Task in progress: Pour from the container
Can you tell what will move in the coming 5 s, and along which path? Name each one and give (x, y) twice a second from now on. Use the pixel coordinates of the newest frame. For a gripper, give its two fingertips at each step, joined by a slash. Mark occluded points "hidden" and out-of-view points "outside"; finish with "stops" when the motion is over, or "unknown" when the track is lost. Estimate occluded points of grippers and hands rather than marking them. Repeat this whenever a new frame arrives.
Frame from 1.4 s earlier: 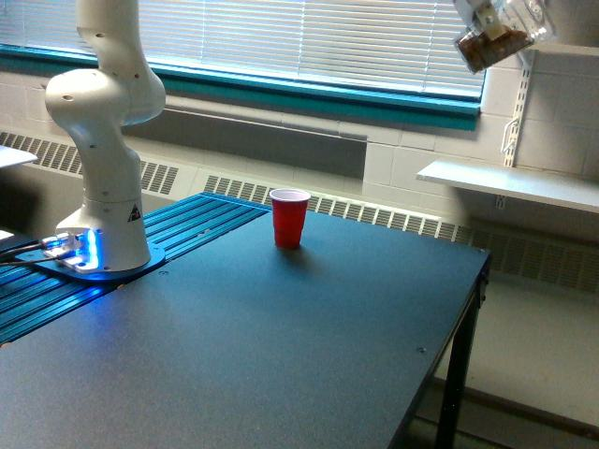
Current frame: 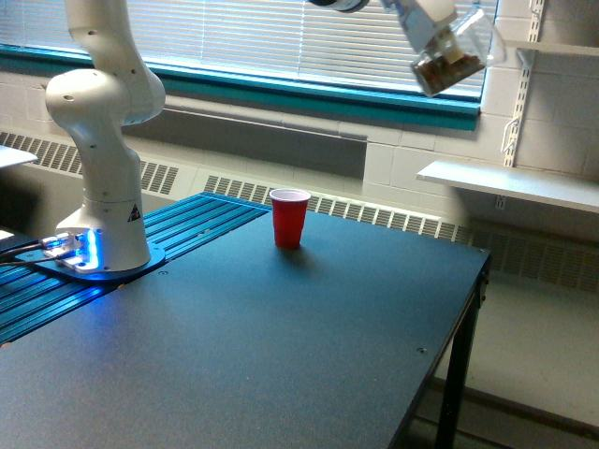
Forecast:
clear glass container: (459, 53) (419, 65) (379, 77) (348, 89) (324, 103) (302, 114) (292, 119) (284, 126) (277, 134) (271, 143) (266, 152)
gripper: (449, 67)/(448, 68) (412, 78)/(411, 79) (373, 87)/(371, 88) (335, 104)/(333, 104) (312, 116)/(309, 116) (299, 122)/(296, 122) (289, 125)/(286, 125) (281, 130)/(278, 130) (274, 138)/(272, 138) (268, 148)/(266, 147) (263, 156)/(261, 156)

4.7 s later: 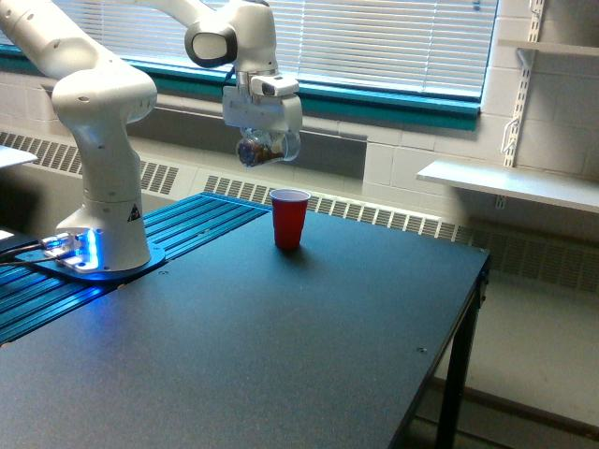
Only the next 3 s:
clear glass container: (269, 147) (264, 154) (261, 160) (264, 162) (267, 163) stops
gripper: (266, 151)/(264, 151) (262, 159)/(259, 158) (258, 165)/(255, 164) (261, 167)/(258, 166) (264, 169)/(261, 168) (267, 169)/(264, 168) (269, 166)/(266, 166)

